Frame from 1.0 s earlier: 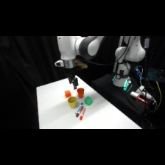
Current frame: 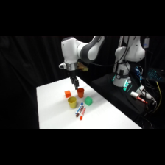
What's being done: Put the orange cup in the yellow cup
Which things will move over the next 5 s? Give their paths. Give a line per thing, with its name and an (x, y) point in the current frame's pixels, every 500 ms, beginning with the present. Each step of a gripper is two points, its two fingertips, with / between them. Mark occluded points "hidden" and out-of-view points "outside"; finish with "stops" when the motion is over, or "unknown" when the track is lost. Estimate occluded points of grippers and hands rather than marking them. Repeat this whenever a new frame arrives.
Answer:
orange cup: (81, 93) (81, 93) (81, 93) (81, 93) (80, 93) (80, 93) (80, 94) (78, 92) (75, 90) (72, 90) (70, 93)
gripper: (73, 83)/(76, 89) (76, 85)/(80, 91) (79, 87)/(82, 92) (80, 89)/(82, 94) (80, 91)/(83, 97) (81, 93)/(82, 97) (81, 95)/(81, 95) (79, 94)/(79, 94) (77, 92)/(77, 92) (74, 92)/(74, 92) (72, 95)/(72, 95)

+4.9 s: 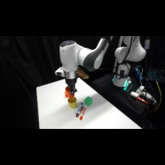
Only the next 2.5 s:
orange cup: (70, 92) (69, 95) (70, 96) (71, 98) (72, 100) (72, 101)
gripper: (72, 94)/(72, 94) (71, 97)/(71, 97) (71, 98)/(71, 99) (71, 97)/(73, 100) (70, 93)/(75, 100) (69, 88)/(75, 96)

